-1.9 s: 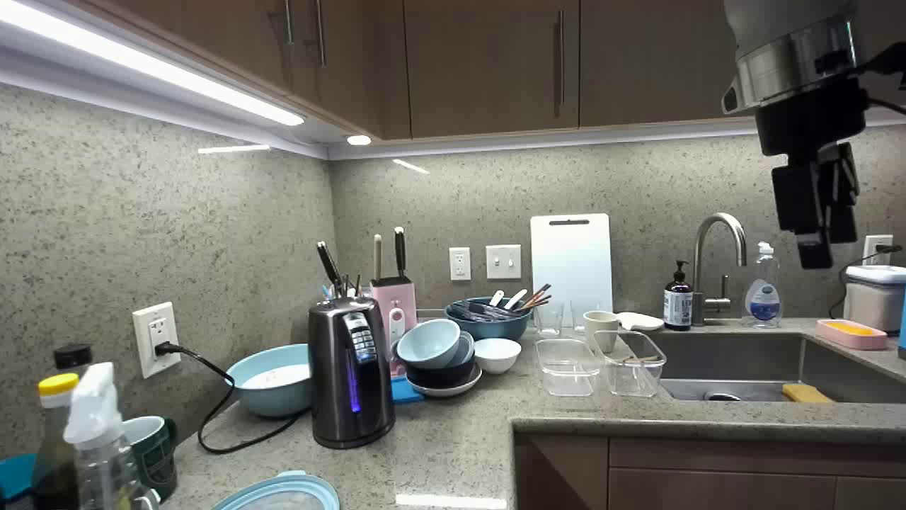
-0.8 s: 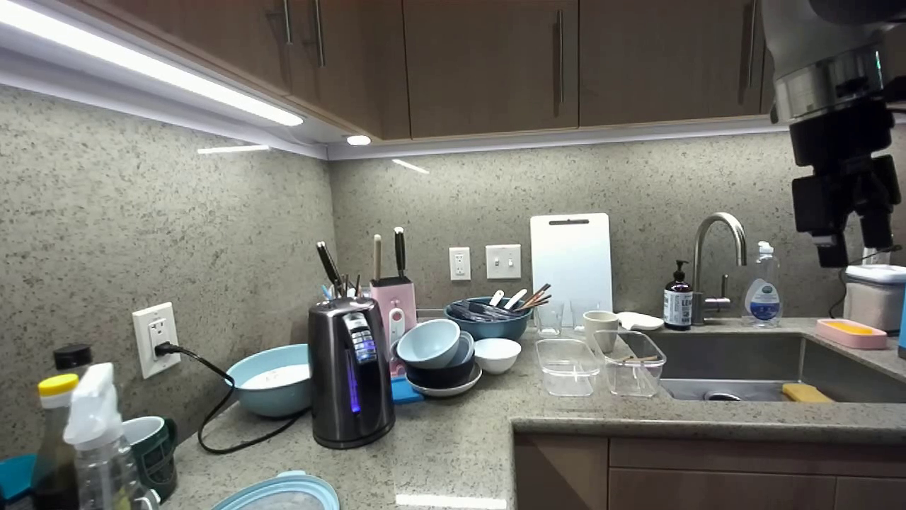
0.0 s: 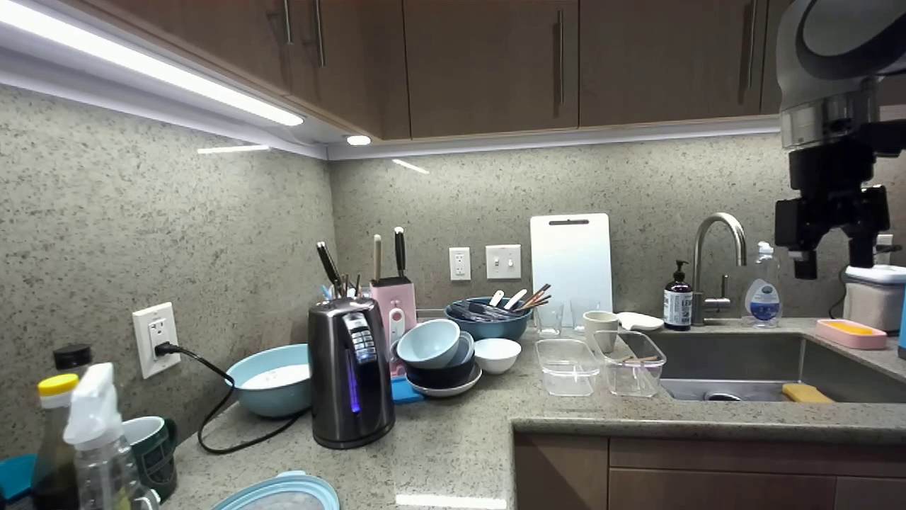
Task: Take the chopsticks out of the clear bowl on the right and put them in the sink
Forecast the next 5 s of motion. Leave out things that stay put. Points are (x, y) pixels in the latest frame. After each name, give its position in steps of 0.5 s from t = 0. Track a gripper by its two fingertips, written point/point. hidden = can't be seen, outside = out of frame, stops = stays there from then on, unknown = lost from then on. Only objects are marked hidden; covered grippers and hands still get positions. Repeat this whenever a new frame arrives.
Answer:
gripper: (862, 269)/(810, 280) (807, 276)/(759, 287) (792, 278)/(746, 289) (738, 294)/(697, 306) (716, 297)/(679, 310) (701, 300)/(664, 312) (655, 313)/(623, 329) (653, 324)/(619, 338) (654, 339)/(610, 345) (655, 348)/(611, 355) (654, 362)/(615, 369)

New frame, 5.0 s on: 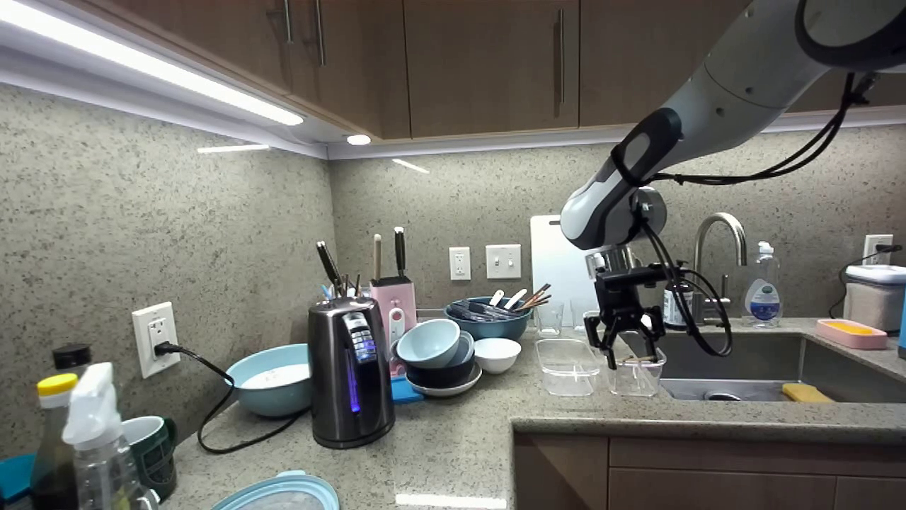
wooden chopsticks: (634, 361) (623, 359) (614, 354) (610, 342) (613, 320) (661, 311) (709, 314) (736, 313) (773, 315) (770, 325) (748, 331)
gripper: (654, 362)/(615, 369) (643, 366)/(626, 369) (635, 364)/(628, 365) (630, 351)/(623, 353) (634, 322)/(626, 323) (697, 315)/(688, 316) (737, 317)/(727, 318) (755, 315)/(745, 315) (802, 321)/(792, 319) (789, 327)/(779, 325) (764, 338)/(756, 337)

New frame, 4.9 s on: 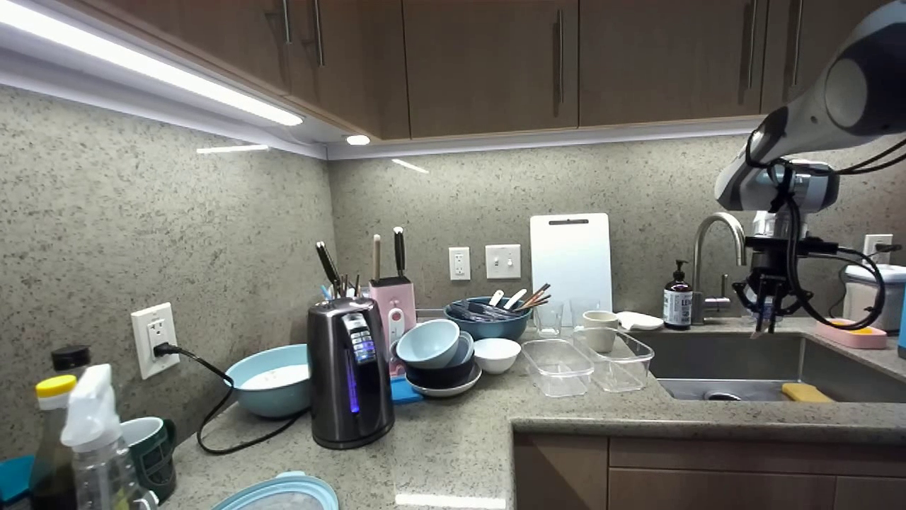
wooden chopsticks: (757, 331) (722, 329) (703, 331) (721, 345) (721, 355) (703, 362) (685, 370) hidden hidden hidden hidden
gripper: (771, 335)/(762, 333) (731, 339)/(723, 337) (708, 334)/(701, 333) (733, 355)/(726, 355) (730, 358)/(723, 358) (682, 363)/(676, 363) (696, 375)/(689, 376) (712, 369)/(687, 372) (715, 325)/(673, 331) (711, 280)/(665, 283) (712, 286)/(664, 296)

